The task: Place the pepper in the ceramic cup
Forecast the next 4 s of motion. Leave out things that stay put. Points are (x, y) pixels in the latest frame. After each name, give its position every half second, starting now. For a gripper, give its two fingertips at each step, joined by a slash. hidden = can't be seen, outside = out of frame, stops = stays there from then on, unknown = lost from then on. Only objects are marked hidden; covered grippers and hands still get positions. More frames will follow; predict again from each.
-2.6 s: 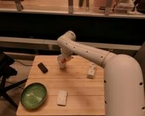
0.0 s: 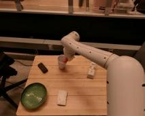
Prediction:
red pepper: (65, 60) (65, 60) (65, 60) (64, 60) (62, 58) (60, 57) (59, 58) stops
white cup: (62, 62) (62, 62) (62, 62) (60, 62) (59, 62) stops
robot's right gripper: (69, 61)/(68, 60) (69, 61)/(69, 60) (69, 61)/(68, 60) (69, 62)/(65, 57) (65, 59)/(64, 57) (61, 57)/(61, 56) (63, 59)/(58, 55) (65, 61)/(55, 53) (66, 62)/(56, 53)

